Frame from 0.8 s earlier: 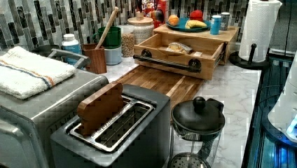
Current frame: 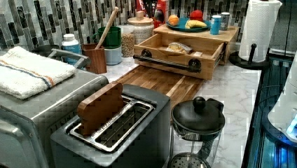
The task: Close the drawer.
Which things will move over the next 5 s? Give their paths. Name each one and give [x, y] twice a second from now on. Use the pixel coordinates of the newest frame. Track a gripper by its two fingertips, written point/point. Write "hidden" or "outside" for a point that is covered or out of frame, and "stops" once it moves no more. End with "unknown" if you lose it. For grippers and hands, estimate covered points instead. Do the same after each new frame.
wooden drawer with black handle: [179, 55] [179, 55] [179, 55] [179, 55] [179, 55] [179, 55] [179, 54] [182, 52] [185, 49] [187, 47] [190, 45]
black robot gripper: [145, 15]/[154, 13] [140, 23]/[155, 20] [132, 29]/[148, 24] [131, 43]/[135, 40] [138, 55]/[140, 54] [160, 71]/[161, 70] [173, 77]/[174, 76] [171, 70]/[172, 68] [170, 64]/[172, 62] [172, 60]/[174, 59] [175, 57]/[176, 56]

